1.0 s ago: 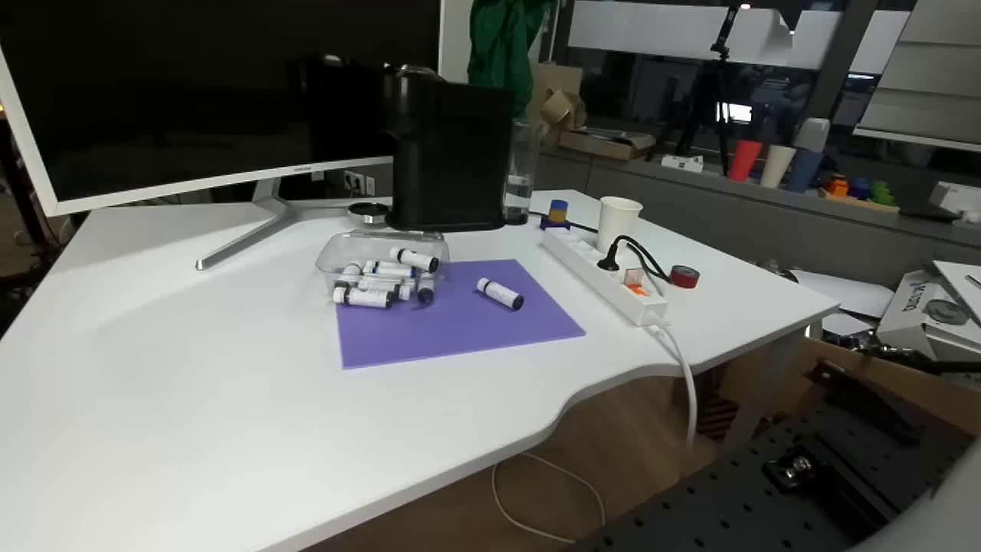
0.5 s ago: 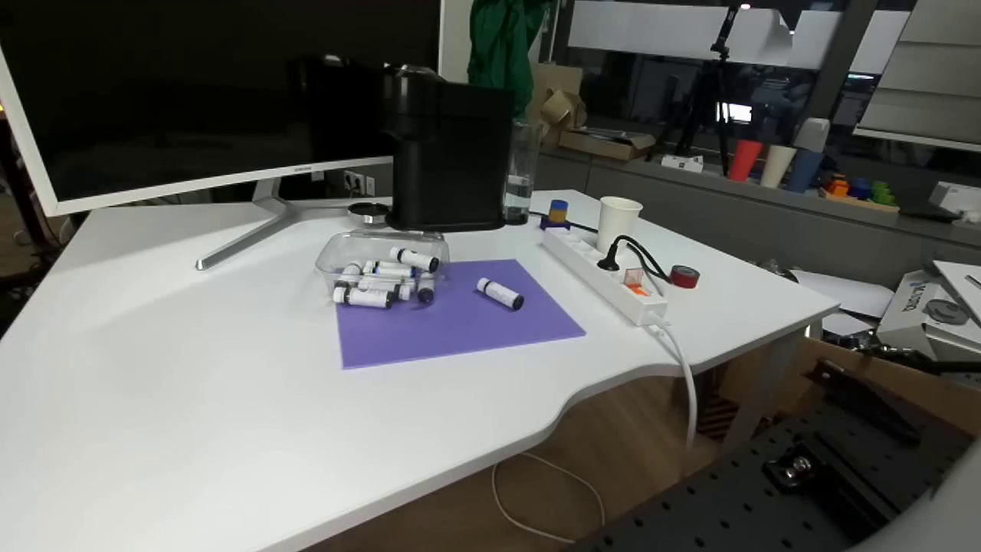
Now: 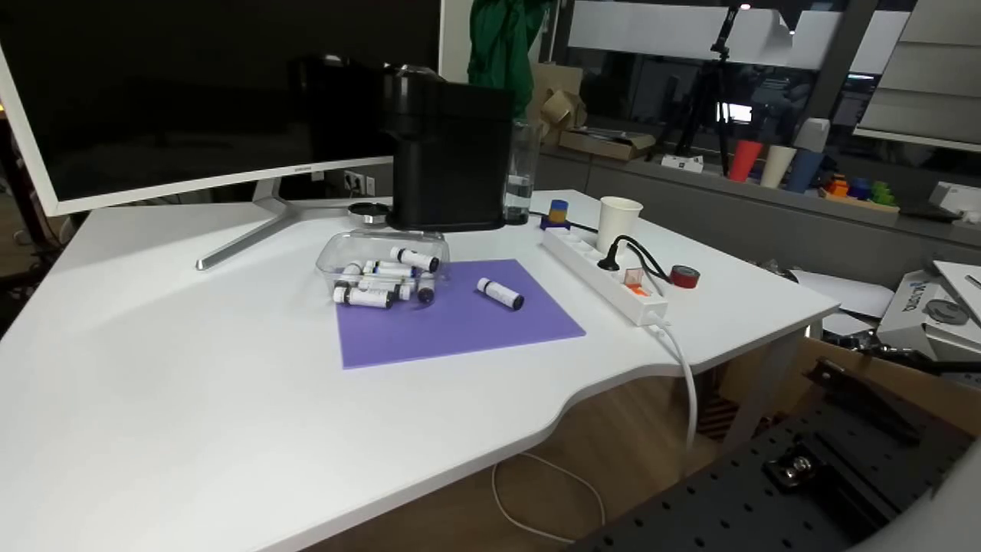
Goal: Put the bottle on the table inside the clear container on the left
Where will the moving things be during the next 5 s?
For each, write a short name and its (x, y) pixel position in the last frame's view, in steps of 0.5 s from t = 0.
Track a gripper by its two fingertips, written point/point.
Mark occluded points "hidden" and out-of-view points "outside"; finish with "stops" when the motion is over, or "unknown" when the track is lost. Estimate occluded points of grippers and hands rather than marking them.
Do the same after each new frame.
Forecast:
small white bottle with dark cap: (500, 293) (500, 293) (500, 293) (500, 293) (500, 293) (500, 293) (500, 293) (500, 293) (500, 293) (502, 291) (498, 267)
gripper: outside outside (641, 81)/(579, 66) (646, 100)/(585, 89) (631, 157)/(582, 163) (566, 209)/(526, 222) (544, 233)/(505, 249) (548, 251)/(514, 270) (538, 269)/(509, 291) (517, 285)/(501, 298) (502, 269)/(494, 276)

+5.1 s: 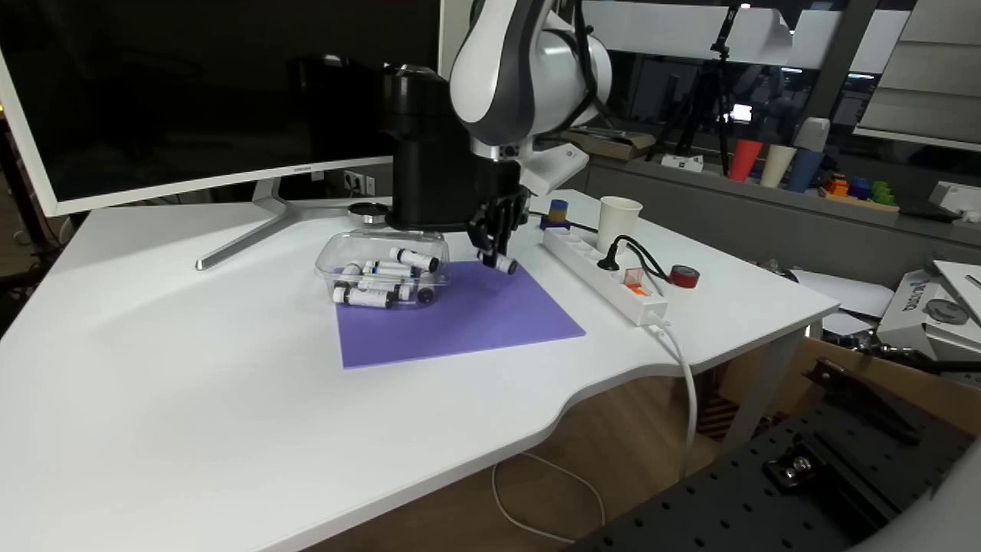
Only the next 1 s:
small white bottle with dark cap: (497, 261) (445, 230) (408, 254)
gripper: (498, 256)/(490, 263) (452, 223)/(444, 230) (413, 227)/(399, 239)

